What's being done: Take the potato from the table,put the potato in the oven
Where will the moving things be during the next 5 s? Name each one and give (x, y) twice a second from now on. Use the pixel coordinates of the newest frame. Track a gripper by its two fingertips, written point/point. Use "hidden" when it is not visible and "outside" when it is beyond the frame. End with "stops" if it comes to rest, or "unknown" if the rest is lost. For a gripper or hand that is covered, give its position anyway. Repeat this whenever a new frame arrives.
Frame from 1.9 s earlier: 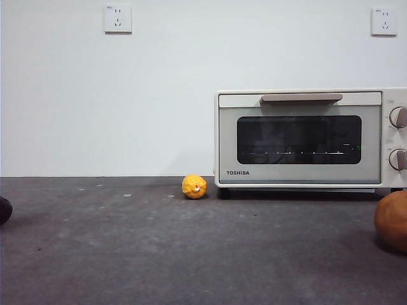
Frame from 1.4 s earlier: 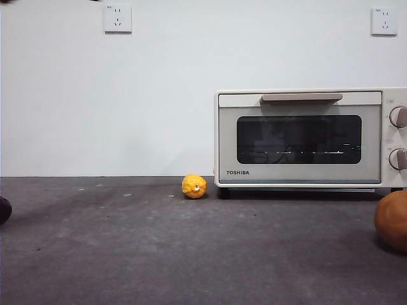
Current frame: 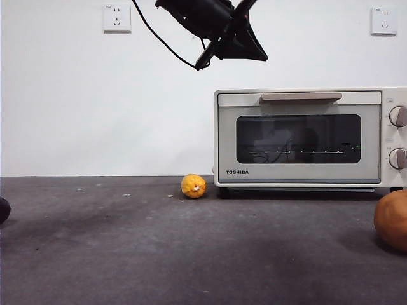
oven door with glass window: (300, 138) (300, 138) (300, 138) (301, 138) (306, 140) (312, 153) (319, 187) (320, 192) stops
left gripper: (265, 60)/(267, 58) (273, 69)/(275, 66) (278, 94)/(280, 92) (282, 96)/(285, 93) (300, 106)/(303, 104) (307, 141)/(310, 139) (297, 185)/(301, 185) (291, 186)/(294, 185) (291, 156)/(294, 155) (293, 68)/(296, 67) outside

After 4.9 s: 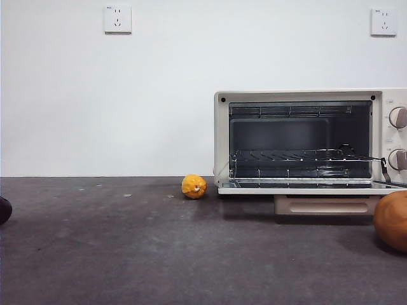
brown potato: (403, 222) (403, 222) (403, 222) (403, 222) (404, 222) (397, 194) (361, 122) (311, 128) (302, 135) (305, 139) (304, 141)
right gripper: outside outside outside (368, 163)/(406, 165) (370, 205)/(406, 208) (363, 202)/(406, 204) (329, 127)/(390, 132) (287, 131)/(331, 140) (281, 137)/(318, 146) (281, 137)/(329, 147) (281, 120)/(337, 134)

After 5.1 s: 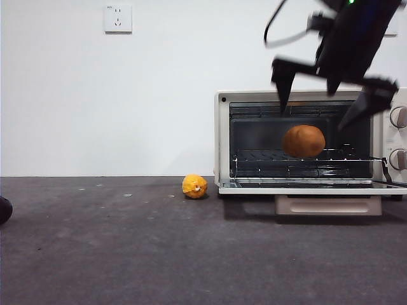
oven door with glass window: (320, 191) (320, 191) (320, 191) (320, 191) (320, 191) (320, 191) (320, 191) (320, 189) (320, 187) (320, 180) (317, 165)
left gripper: outside outside outside (191, 114)/(194, 111) (187, 197)/(190, 194) (203, 199)/(206, 197) (211, 201)/(214, 198) (218, 204)/(221, 201) (222, 199)/(224, 196) (221, 185)/(222, 182) (226, 167)/(227, 164)

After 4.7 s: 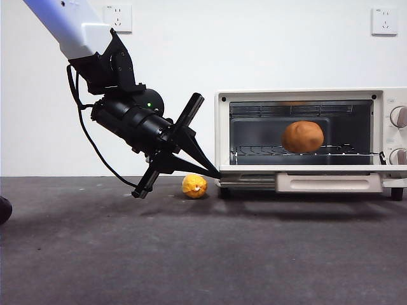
brown potato: (302, 137) (300, 132) (297, 132) (293, 138) stops
oven door with glass window: (319, 177) (314, 156) (308, 143) (300, 138) stops
left gripper: (219, 179)/(221, 176) (230, 155)/(231, 153) (232, 123)/(233, 121) (233, 74)/(234, 72) (217, 36)/(218, 34) (208, 15)/(209, 12) outside outside outside outside outside

